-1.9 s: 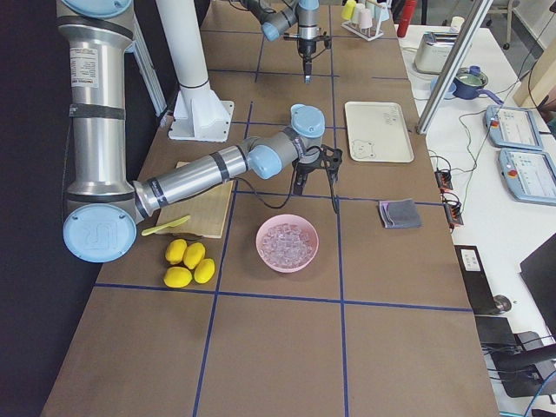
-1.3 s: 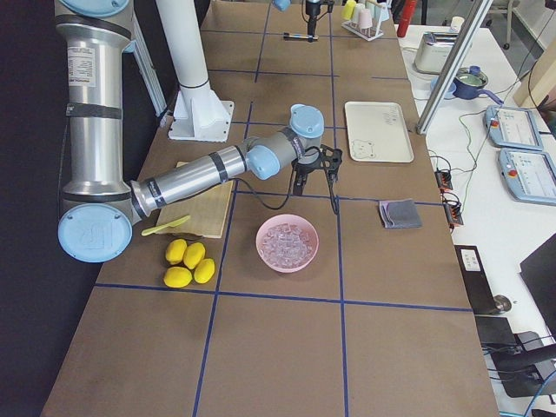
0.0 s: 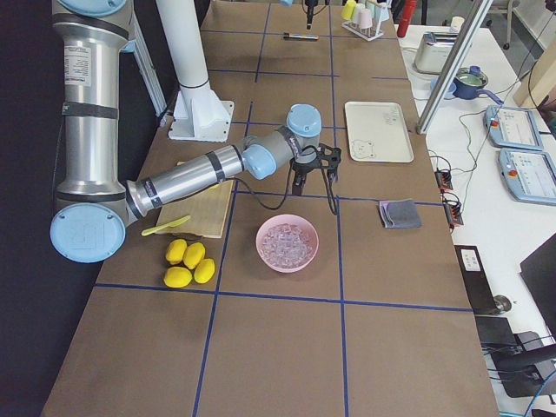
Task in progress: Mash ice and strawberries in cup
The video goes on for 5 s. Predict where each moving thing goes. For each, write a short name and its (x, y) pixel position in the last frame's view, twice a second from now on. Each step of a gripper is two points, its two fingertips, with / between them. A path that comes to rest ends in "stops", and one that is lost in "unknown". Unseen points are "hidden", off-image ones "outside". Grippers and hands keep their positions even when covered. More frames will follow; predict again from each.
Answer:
steel muddler with black tip: (301, 36) (301, 36) (301, 36) (301, 36) (301, 36) (302, 36) (304, 36) (302, 44) (300, 53) (302, 62) (304, 70)
robot's left gripper: (308, 25)/(308, 30) (313, 28)/(313, 33) (311, 33)/(310, 37) (308, 36)/(307, 41) (306, 36)/(306, 41) (306, 37)/(306, 40) (309, 38)/(309, 40) (314, 38)/(313, 39) (307, 53)/(304, 54) (313, 54)/(308, 55) (311, 62)/(305, 63)

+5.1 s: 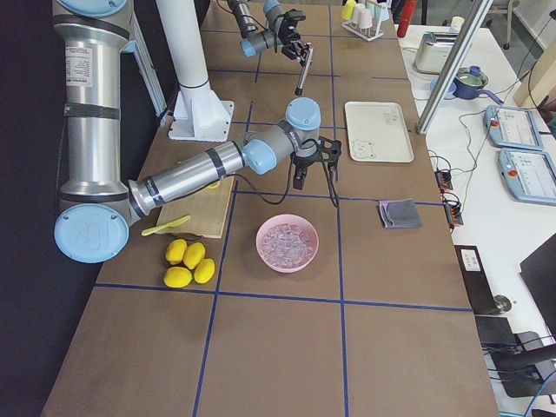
steel muddler with black tip: (304, 71) (303, 78) (303, 85) (302, 93) (302, 94) (303, 90) (303, 85) (306, 79) (312, 70) (322, 58) (322, 47)
robot's left gripper: (310, 63)/(305, 64) (308, 69)/(303, 70) (308, 75)/(303, 77) (306, 82)/(301, 83) (304, 86)/(299, 87) (303, 86)/(298, 88) (303, 78)/(298, 79) (311, 67)/(306, 70) (317, 63)/(313, 66) (330, 56)/(327, 59) (333, 36)/(331, 38)

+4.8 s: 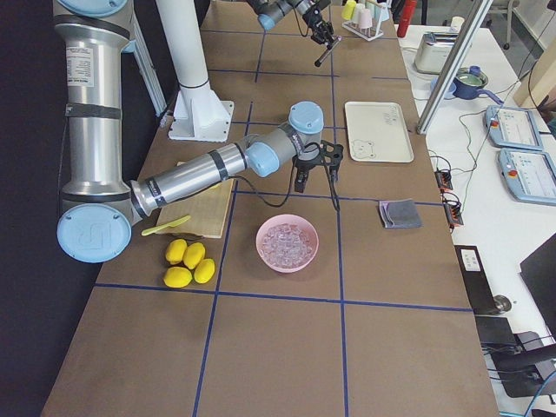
steel muddler with black tip: (328, 51) (316, 43) (305, 35) (299, 31) (300, 32) (300, 33) stops
robot's left gripper: (334, 47)/(331, 50) (326, 29)/(324, 31) (308, 30)/(308, 32) (304, 31)/(304, 34) (305, 33)/(305, 35) (304, 34)/(304, 36) (306, 35)/(306, 38) stops

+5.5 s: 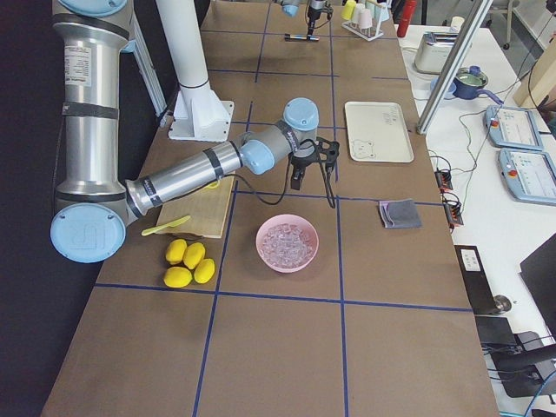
robot's left gripper: (307, 38)/(307, 40) (309, 34)/(308, 40) (314, 21)/(312, 28) (317, 1)/(314, 8) outside/(309, 0) outside outside outside outside stops
robot's right gripper: (304, 162)/(298, 186) (304, 162)/(298, 186) (305, 161)/(298, 185) (302, 183)/(298, 208) (296, 229)/(298, 257) (287, 252)/(291, 282) (285, 256)/(289, 286) (284, 260)/(287, 291) stops

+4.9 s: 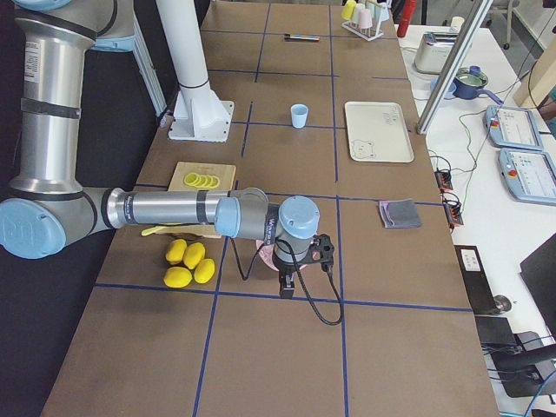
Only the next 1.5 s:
robot's right gripper: (282, 261)/(284, 291) (287, 260)/(289, 290) (292, 256)/(296, 286) (292, 257)/(296, 287)

